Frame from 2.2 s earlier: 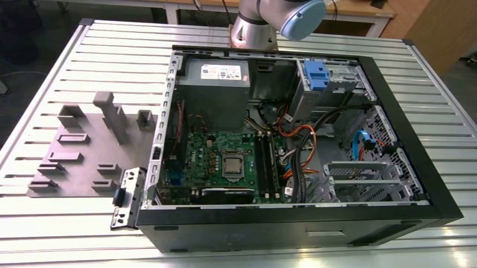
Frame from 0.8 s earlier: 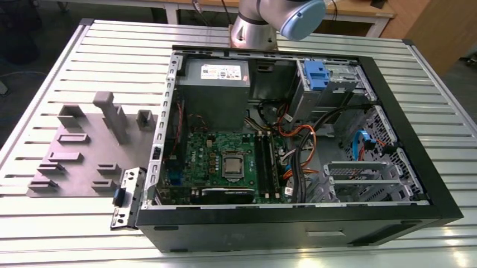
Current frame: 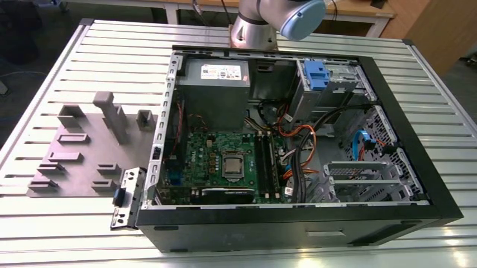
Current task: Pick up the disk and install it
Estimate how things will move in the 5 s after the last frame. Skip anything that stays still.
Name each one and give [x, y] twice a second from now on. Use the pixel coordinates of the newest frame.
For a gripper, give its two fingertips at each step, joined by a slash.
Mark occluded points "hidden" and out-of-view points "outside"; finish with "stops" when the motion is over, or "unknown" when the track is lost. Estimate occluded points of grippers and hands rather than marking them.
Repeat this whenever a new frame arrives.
hard drive in blue caddy: hidden hidden [30, 7] [30, 8] [31, 8] [31, 9] [32, 11] [33, 14] [34, 16] [34, 18] [35, 20]

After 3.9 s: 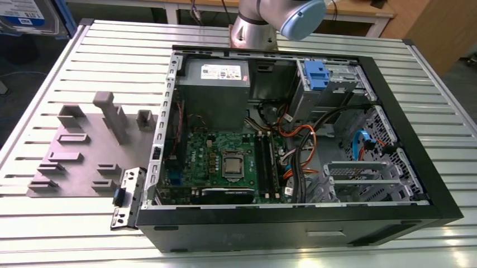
hard drive in blue caddy: [34, 16] [34, 17] [35, 19] [35, 21] [36, 23] [36, 24] [36, 24] [39, 24] [44, 24] [50, 24] [58, 24]

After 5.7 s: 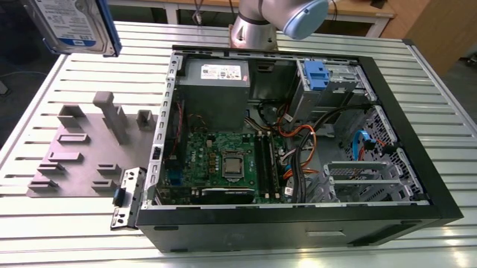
hard drive in blue caddy: [72, 24] [82, 24] [93, 24] [104, 24] [113, 24] [122, 24] [131, 24] [140, 24] [149, 24] [159, 24] [169, 24]

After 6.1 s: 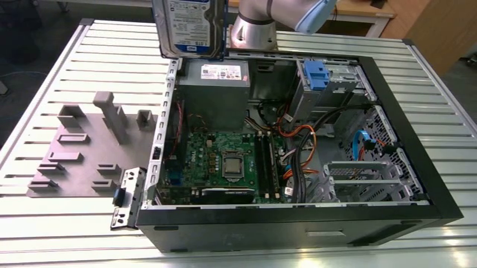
hard drive in blue caddy: [190, 24] [201, 24] [212, 24] [222, 24] [233, 25] [242, 25] [252, 25] [260, 25] [267, 25] [272, 25] [272, 25]

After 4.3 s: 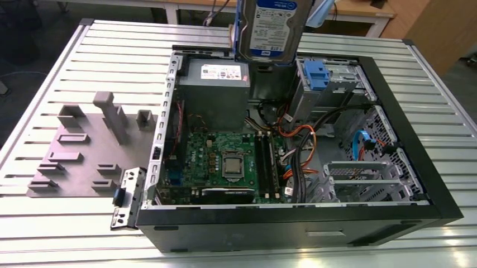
hard drive in blue caddy: [272, 25] [272, 25] [272, 26] [273, 27] [273, 28] [274, 30] [276, 33] [278, 37] [280, 43] [283, 49] [285, 56]
robot gripper: outside outside outside outside outside [283, 4]/[282, 1] [285, 9]/[283, 3] [287, 14]/[285, 7] [289, 21]/[287, 13] [292, 28]/[289, 20] [294, 36]/[292, 28]

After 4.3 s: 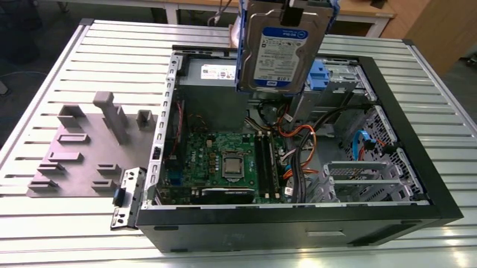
hard drive in blue caddy: [282, 46] [284, 53] [286, 60] [288, 67] [291, 75] [293, 84] [295, 92] [298, 99] [300, 106] [301, 110] [303, 112]
robot gripper: [291, 25]/[288, 17] [293, 32]/[291, 25] [296, 40]/[293, 32] [298, 48]/[296, 39] [300, 58]/[298, 48] [303, 68]/[301, 58] [306, 76]/[303, 66] [308, 84]/[305, 74] [311, 92]/[308, 81] [312, 97]/[309, 85] [315, 99]/[312, 87]

